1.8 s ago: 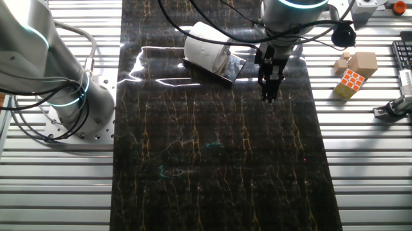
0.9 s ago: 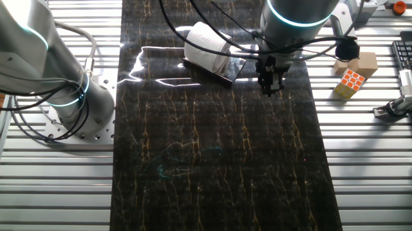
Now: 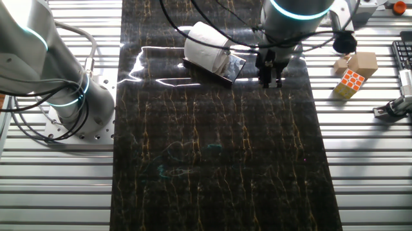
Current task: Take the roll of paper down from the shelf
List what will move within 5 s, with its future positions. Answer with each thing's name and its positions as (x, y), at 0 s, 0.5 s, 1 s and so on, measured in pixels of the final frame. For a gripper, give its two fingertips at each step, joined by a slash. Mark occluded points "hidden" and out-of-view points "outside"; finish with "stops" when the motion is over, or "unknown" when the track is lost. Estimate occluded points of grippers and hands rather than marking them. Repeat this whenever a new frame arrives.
gripper: (262, 81)/(262, 81) (263, 82)/(263, 82) (263, 82)/(263, 82) (263, 82)/(263, 82) (263, 82)/(263, 82) (250, 66)/(250, 66) (232, 45)/(232, 45) stops

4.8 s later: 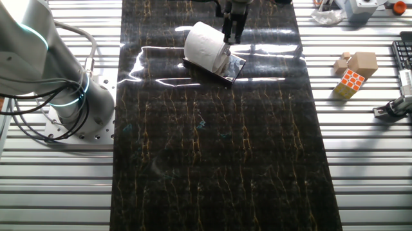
gripper: (229, 43)/(229, 43) (229, 43)/(229, 43) (229, 43)/(229, 43) (229, 43)/(229, 43) (228, 42)/(228, 42) (215, 29)/(218, 29) (205, 30)/(218, 25) (200, 37)/(221, 24) (199, 42)/(219, 28) (203, 44)/(216, 32) (201, 45)/(218, 29)

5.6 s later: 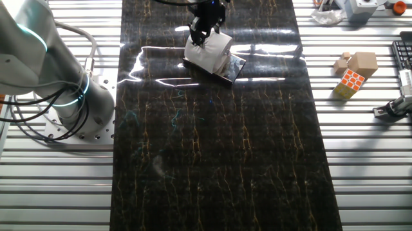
white paper roll: (209, 49) (211, 49) (214, 49) (217, 49) (220, 52) (225, 56) (227, 58) (226, 58) (225, 58) (221, 60) (221, 60)
gripper: (203, 46)/(217, 34) (204, 45)/(216, 35) (210, 43)/(220, 34) (215, 44)/(223, 35) (219, 47)/(227, 38) (226, 52)/(234, 42) (227, 51)/(235, 43) (225, 52)/(232, 44) (224, 52)/(231, 44) (220, 54)/(228, 46) (220, 53)/(228, 46)

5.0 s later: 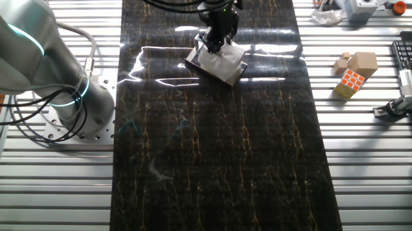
white paper roll: (221, 60) (218, 55) (214, 48) (207, 46) (207, 42) (205, 37) stops
chrome paper roll holder: (216, 62) (216, 62) (216, 62) (216, 62) (215, 61) (212, 57) (210, 54) stops
gripper: (220, 53)/(228, 46) (219, 52)/(227, 44) (211, 43)/(219, 36) (202, 37)/(210, 31) (202, 31)/(209, 26) (201, 26)/(208, 21) (202, 26)/(209, 21) (201, 26)/(209, 21) (201, 26)/(209, 21) (201, 26)/(209, 21) (206, 28)/(212, 24)

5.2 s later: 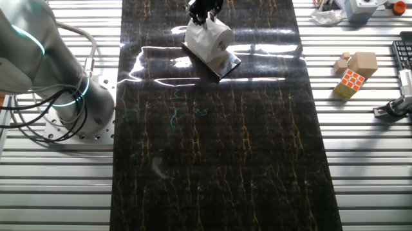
white paper roll: (209, 39) (210, 40) (212, 42) (214, 45) (217, 48) (219, 52) (222, 55) (224, 56) (226, 57) (228, 58) (231, 58)
gripper: (205, 28)/(211, 24) (205, 27)/(211, 22) (208, 31)/(214, 26) (210, 35)/(215, 31) (215, 41)/(220, 37) (216, 43)/(222, 38) (219, 45)/(224, 41) (218, 46)/(224, 41) (223, 46)/(228, 41) (225, 48)/(231, 43) (227, 47)/(232, 42)

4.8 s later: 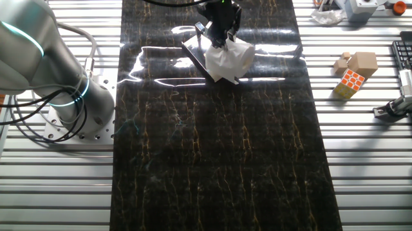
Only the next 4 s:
white paper roll: (230, 58) (234, 57) (239, 55) (243, 54) (246, 51) (249, 47) (249, 43) (249, 38) (247, 40)
gripper: (227, 48)/(232, 42) (228, 47)/(233, 41) (233, 45)/(237, 39) (240, 39)/(244, 34) (243, 38)/(247, 33) (244, 34)/(250, 30) (246, 30)/(253, 29) (248, 25)/(254, 26) (247, 20)/(258, 25)

